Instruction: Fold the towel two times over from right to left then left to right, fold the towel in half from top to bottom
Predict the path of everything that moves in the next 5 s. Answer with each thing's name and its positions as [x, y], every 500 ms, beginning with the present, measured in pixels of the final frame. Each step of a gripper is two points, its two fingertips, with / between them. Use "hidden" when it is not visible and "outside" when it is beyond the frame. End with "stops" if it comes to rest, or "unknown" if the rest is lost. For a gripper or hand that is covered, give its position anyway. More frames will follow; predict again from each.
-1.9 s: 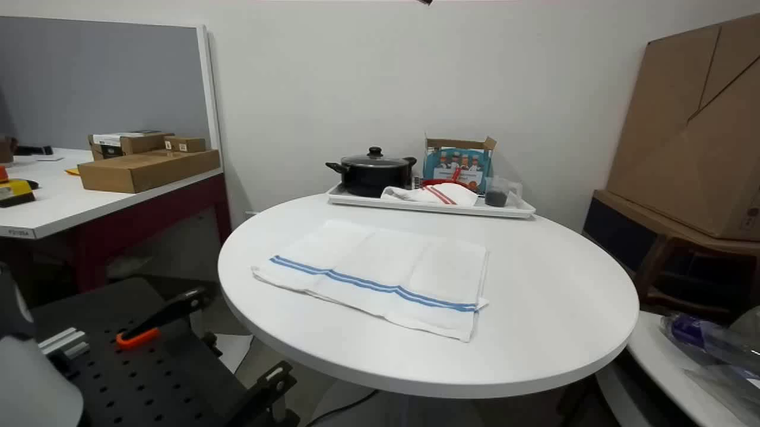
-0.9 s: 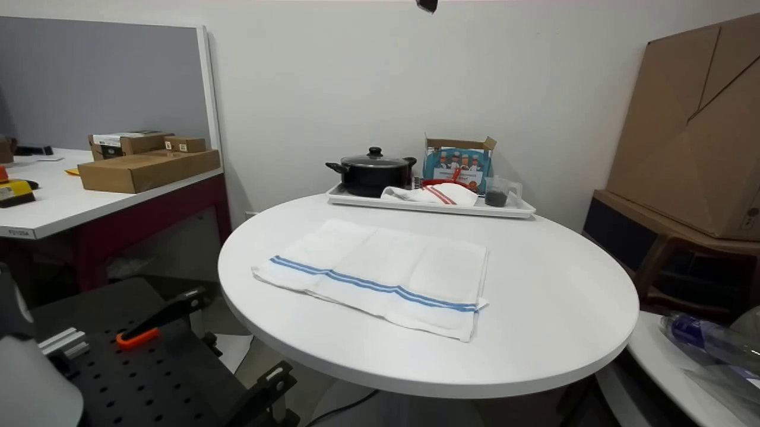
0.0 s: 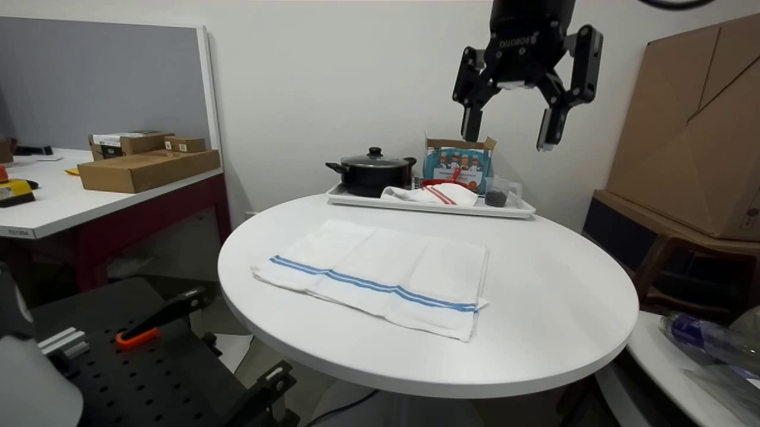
white towel with blue stripes: [380, 273] [380, 273] [380, 273] [380, 273] [380, 273] [380, 272] [385, 272] [406, 278] [413, 283] [384, 280] [360, 283]
gripper: [545, 149]/[474, 143] [532, 231]/[474, 212] [510, 303]/[460, 274] [504, 333]/[457, 303] [483, 340]/[452, 318] [471, 321]/[466, 317] [476, 306]/[473, 304] [531, 278]/[527, 276] [463, 263]/[460, 261] [383, 249]/[380, 248] [352, 255]/[348, 254]

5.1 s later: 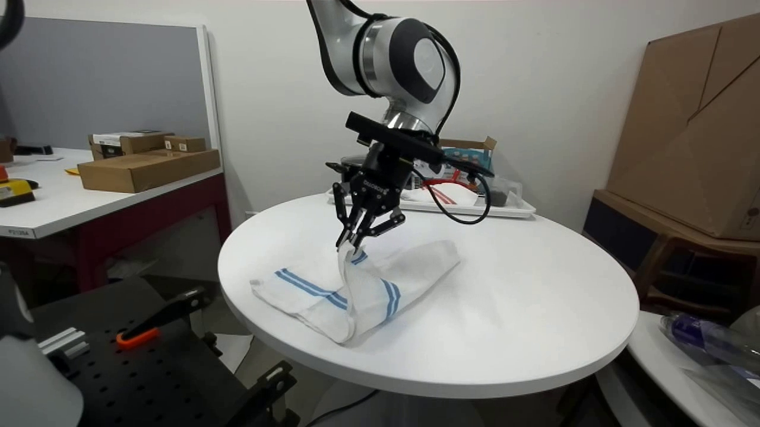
gripper: [348, 257]/[344, 255] [344, 268]/[330, 262] [373, 266]/[328, 251] [398, 262]/[343, 248] [368, 250]/[315, 243] [322, 247]/[271, 240] [289, 252]/[237, 247] [283, 249]/[234, 250] [276, 260]/[227, 265] [280, 271]/[232, 280] [280, 280]/[232, 289]

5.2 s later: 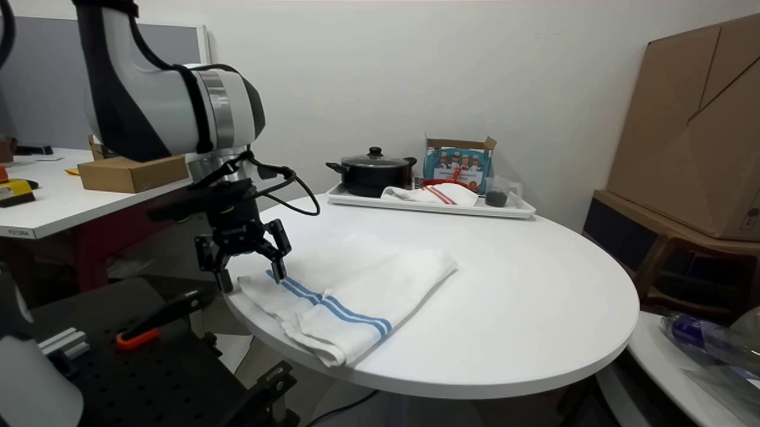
white towel with blue stripes: [348, 293] [348, 293] [350, 293] [357, 291] [367, 291] [374, 287] [379, 292] [390, 322] [400, 356] [395, 346] [394, 344]
gripper: [279, 280]/[232, 289] [280, 279]/[242, 286] [271, 284]/[259, 286] [279, 276]/[274, 276] [331, 263]/[327, 262] [357, 239]/[353, 238] [377, 219]/[372, 218] [385, 262]/[381, 260] [415, 340]/[411, 335] [420, 380]/[399, 351] [421, 357]/[383, 323]

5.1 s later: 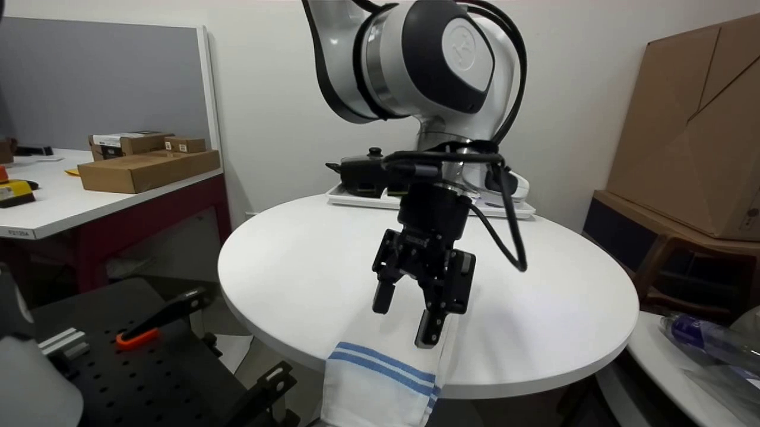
gripper: [424, 348]/[383, 316] [472, 284]/[422, 267] [501, 251]/[454, 240] [480, 264]/[447, 250] [470, 265]/[450, 249] [467, 266]/[452, 251] [466, 267]/[453, 252] [459, 265]/[445, 253] [449, 271]/[435, 260] [454, 271]/[440, 260] [456, 272]/[441, 260]

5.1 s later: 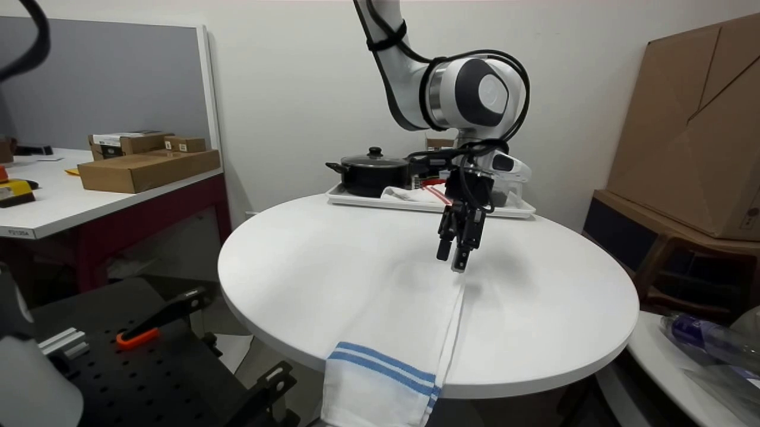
white towel with blue stripes: [394, 344] [394, 346] [398, 341] [402, 335] [417, 298] [442, 251] [457, 227] [455, 236] [447, 252] stops
gripper: [458, 272]/[443, 261] [429, 296]/[417, 283] [421, 298]/[414, 292] [424, 285]/[423, 284] [433, 248]/[432, 247] [456, 205]/[455, 205] [473, 172]/[471, 172] [455, 208]/[453, 207] [429, 246]/[427, 245] [433, 240]/[431, 240] [443, 219]/[440, 219]

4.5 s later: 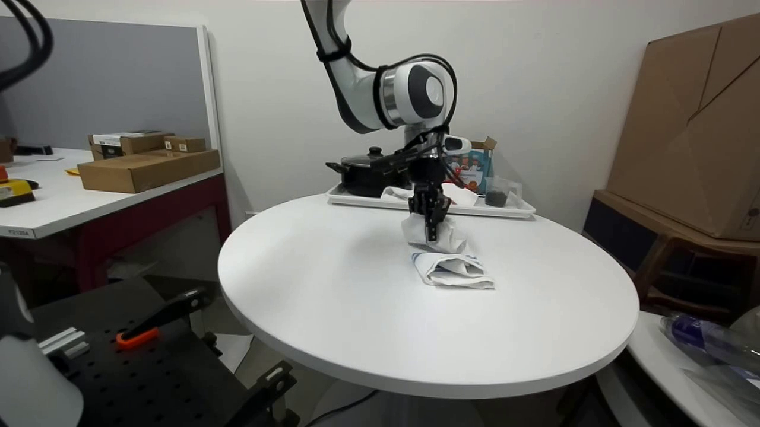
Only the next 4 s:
white towel with blue stripes: [445, 255] [447, 253] [456, 254] [487, 267] [517, 281] [543, 294] [549, 302] [556, 311] [560, 318]
gripper: [432, 242]/[430, 242] [442, 220]/[439, 220] [458, 214]/[454, 214] [480, 218]/[476, 219] [507, 226]/[502, 228] [587, 260]/[572, 263] [707, 270]/[638, 281] [744, 238]/[644, 249] [629, 173]/[551, 183]

